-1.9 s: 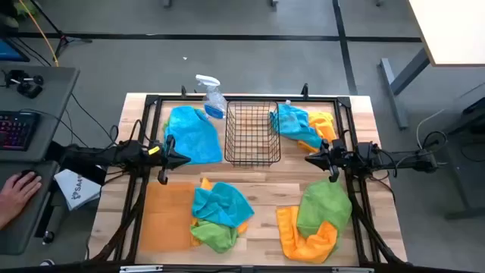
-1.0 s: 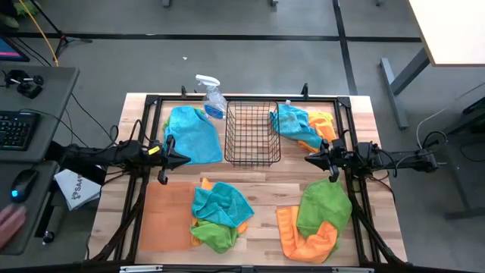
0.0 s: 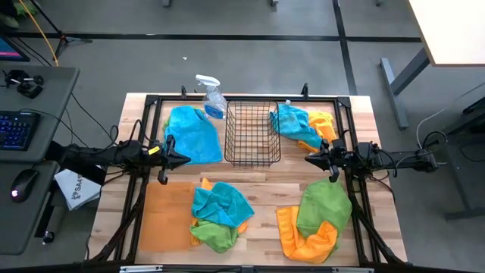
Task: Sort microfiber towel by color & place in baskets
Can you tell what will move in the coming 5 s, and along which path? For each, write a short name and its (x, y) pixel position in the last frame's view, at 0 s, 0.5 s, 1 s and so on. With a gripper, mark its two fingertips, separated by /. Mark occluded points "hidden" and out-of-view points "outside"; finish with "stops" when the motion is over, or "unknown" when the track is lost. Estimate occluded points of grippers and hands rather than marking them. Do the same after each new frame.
blue microfiber towel: (295, 124) (295, 124) (295, 124) (295, 124) (295, 124) (295, 124) (295, 124) (295, 124) (293, 102) (284, 114) (272, 121)
robot's right gripper: (305, 159)/(305, 159) (305, 159)/(305, 159) (305, 159)/(305, 159) (305, 159)/(305, 159) (318, 126)/(318, 126) (306, 126)/(309, 124) (297, 131)/(307, 128) (298, 134)/(301, 132) (302, 84)/(302, 84) (280, 79)/(280, 79) (270, 84)/(270, 84)

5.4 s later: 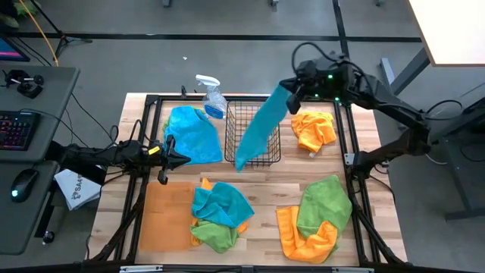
blue microfiber towel: (261, 127) (258, 137) (254, 147) (254, 148) (254, 144) stops
robot's left gripper: (190, 160)/(190, 160) (190, 160)/(190, 160) (190, 160)/(190, 161) (190, 160)/(190, 160) (190, 160)/(190, 160) (190, 160)/(190, 161) (163, 129)/(163, 129) (186, 137)/(188, 140) (167, 155)/(176, 158) (168, 158)/(178, 158) (181, 159)/(182, 159)
robot's right gripper: (279, 85)/(279, 85) (250, 116)/(250, 116) (260, 140)/(262, 138) (257, 133)/(261, 123) (284, 146)/(287, 135) (289, 157)/(292, 145) (279, 154)/(282, 142) (276, 144)/(281, 132) (277, 138)/(282, 127) stops

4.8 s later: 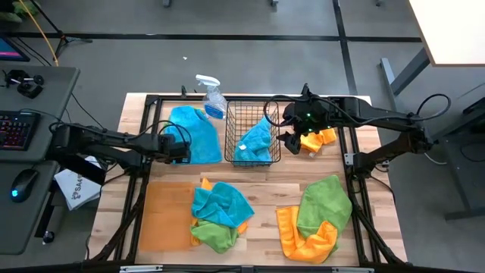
blue microfiber towel: (192, 136) (196, 135) (212, 109) (256, 114) (253, 124) (251, 134) (251, 138) stops
robot's left gripper: (171, 157)/(178, 158) (189, 132)/(189, 132) (221, 89)/(221, 89) (247, 100)/(247, 100) (260, 119)/(260, 119) (260, 127)/(262, 131) (247, 128)/(250, 137) (209, 135)/(215, 144) (200, 183)/(198, 196) (207, 189)/(203, 202) (202, 194)/(202, 195)
robot's right gripper: (277, 138)/(282, 126) (275, 133)/(280, 121) (281, 108)/(286, 95) (285, 103)/(290, 91) stops

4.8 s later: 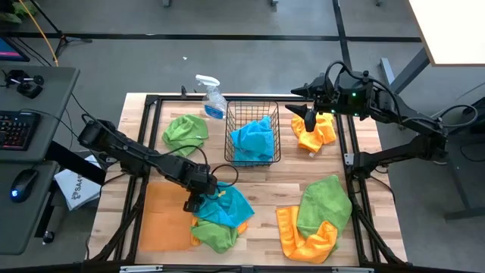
teal microfiber towel: (222, 205) (219, 193) (183, 191) (163, 207) (170, 210) (172, 215) stops
robot's left gripper: (207, 190)/(204, 200) (210, 180)/(210, 180) (173, 178)/(173, 178) (151, 202)/(151, 202) (164, 215)/(164, 215) (166, 213)/(167, 220) (187, 163)/(194, 172) (178, 136)/(187, 142) (179, 129)/(187, 135) (182, 135)/(190, 140) (179, 134)/(186, 140)
robot's right gripper: (285, 106)/(291, 93) (285, 106)/(291, 92) (283, 101)/(288, 87) (277, 106)/(283, 96) (275, 116)/(280, 105) (275, 121)/(280, 108) (277, 126)/(282, 112) (278, 124)/(284, 111) (279, 116)/(287, 106) (281, 119)/(288, 108) (282, 120)/(289, 109)

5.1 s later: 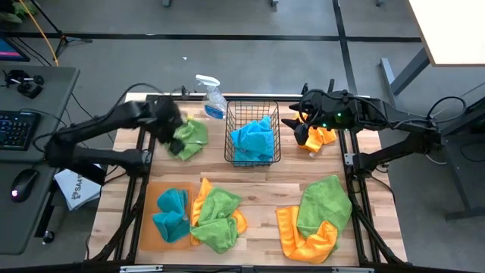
teal microfiber towel: (172, 215) (172, 215) (172, 215) (181, 204) (222, 152) (259, 121) (253, 132) stops
robot's left gripper: (177, 145)/(183, 152) (166, 205)/(166, 217) (168, 215)/(167, 227) (169, 215)/(169, 216) (213, 130)/(213, 130) (252, 110)/(252, 110) (248, 133)/(248, 134) (243, 127)/(245, 137) (214, 172)/(213, 184) (211, 211)/(204, 223) (209, 221)/(203, 232)
robot's right gripper: (282, 121)/(289, 109) (282, 121)/(289, 108) (283, 122)/(290, 109) (283, 121)/(290, 109) (282, 116)/(289, 103) (279, 105)/(287, 93) (279, 106)/(287, 94) (279, 107)/(287, 94) (279, 108)/(287, 95) (280, 111)/(288, 98) (283, 116)/(291, 102)

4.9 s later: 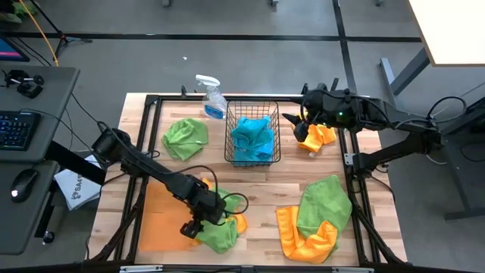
green microfiber towel: (185, 139) (185, 139) (185, 139) (185, 139) (185, 139) (185, 140) (188, 145) (188, 152) (179, 166) (150, 190) (162, 205)
robot's left gripper: (209, 220)/(202, 231) (210, 224)/(210, 225) (212, 181)/(212, 181) (209, 198)/(208, 205) (197, 181)/(197, 191) (183, 137)/(189, 142) (179, 137)/(185, 143) (191, 144)/(191, 144) (160, 157)/(160, 157) (150, 178)/(150, 178) (170, 227)/(170, 227)

